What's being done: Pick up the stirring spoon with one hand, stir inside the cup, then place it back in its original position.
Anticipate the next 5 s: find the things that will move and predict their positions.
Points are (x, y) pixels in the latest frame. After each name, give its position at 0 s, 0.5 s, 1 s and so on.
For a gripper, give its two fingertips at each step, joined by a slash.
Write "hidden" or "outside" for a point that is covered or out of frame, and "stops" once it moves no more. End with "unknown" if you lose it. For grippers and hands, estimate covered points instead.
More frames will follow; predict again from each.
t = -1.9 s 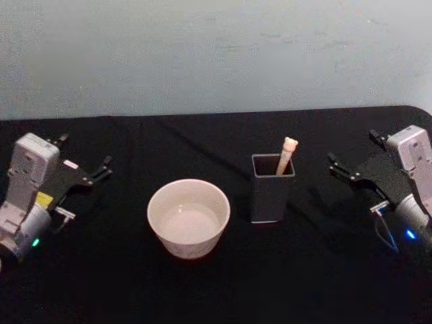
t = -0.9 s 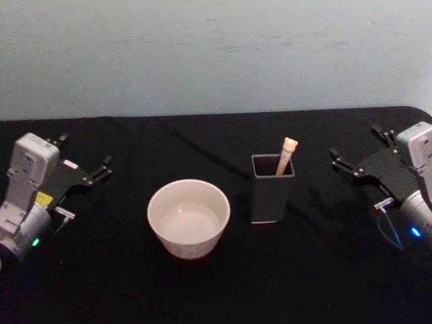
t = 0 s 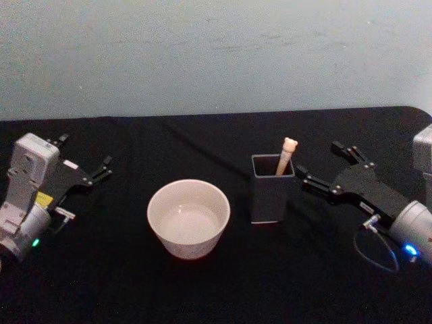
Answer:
metal spoon with cream handle: (278, 179) (278, 179) (278, 179) (278, 179) (278, 179) (279, 178) (279, 178) (279, 177) (284, 157) (292, 123) (278, 104)
robot's right gripper: (301, 170)/(335, 147) (282, 159)/(315, 139) (275, 155)/(306, 136) (275, 155)/(307, 136) (277, 153)/(303, 138) (285, 148)/(296, 142) (287, 147)/(295, 143) (286, 146)/(294, 142) (294, 125)/(302, 121) (310, 86)/(318, 82) (296, 66)/(304, 63)

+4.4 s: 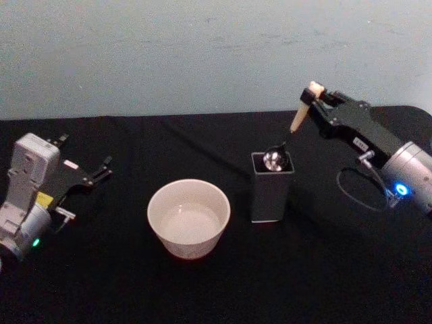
metal spoon with cream handle: (294, 128) (286, 103) (245, 111) (213, 145) (201, 163) (189, 180) (176, 198) (188, 178) (205, 182) (188, 210) (185, 193)
robot's right gripper: (308, 93)/(316, 89) (305, 67)/(313, 64) (259, 74)/(267, 70) (220, 110)/(227, 105) (200, 149)/(207, 142) (181, 172)/(187, 164) (171, 167)/(177, 160) (183, 147)/(189, 141) (202, 151)/(208, 145) (184, 180)/(190, 172) (165, 172)/(171, 165)

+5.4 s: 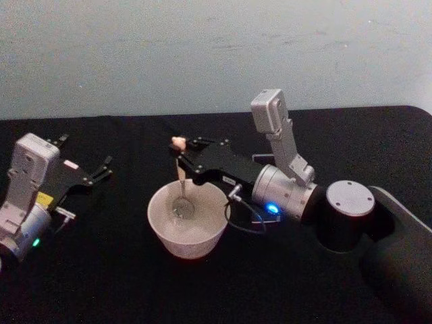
metal spoon with cream handle: (182, 179) (201, 181) (193, 205) (192, 199) (194, 185) (193, 189) (191, 205) (183, 193) (189, 182) (200, 184) (201, 182)
robot's right gripper: (174, 148)/(181, 142) (196, 146)/(202, 140) (190, 174)/(197, 167) (169, 178)/(175, 171) (176, 153)/(183, 146) (194, 154)/(201, 147) (182, 175)/(188, 168) (166, 168)/(173, 162) (182, 146)/(188, 140) (193, 159)/(200, 153) (196, 149)/(203, 143)

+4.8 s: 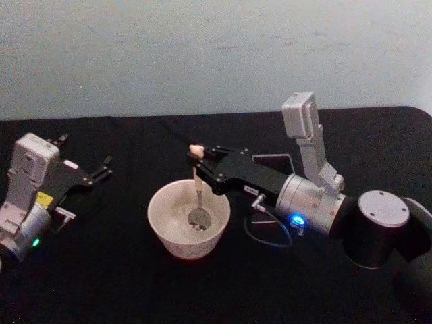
metal spoon with cream handle: (198, 188) (205, 172) (215, 150) (241, 124) (272, 116) (281, 129) (279, 149) (278, 163) (278, 168) (278, 173) (279, 175)
robot's right gripper: (192, 157)/(199, 151) (202, 137)/(209, 132) (218, 112)/(225, 107) (249, 83)/(257, 80) (286, 75)/(294, 72) (292, 91)/(300, 88) (289, 111)/(296, 109) (285, 133)/(293, 130) (285, 143)/(292, 140) stops

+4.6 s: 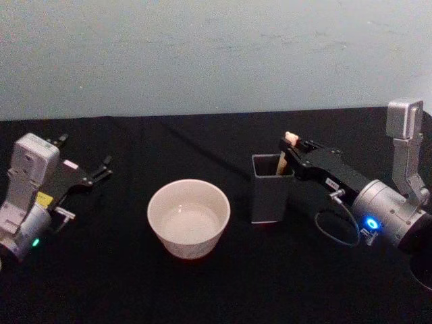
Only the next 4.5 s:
robot's right gripper: (285, 142)/(293, 140) (283, 142)/(294, 138) (275, 145)/(301, 136) (275, 138)/(309, 126) (320, 99)/(367, 85) (325, 150)/(367, 138) (325, 154)/(367, 142) stops

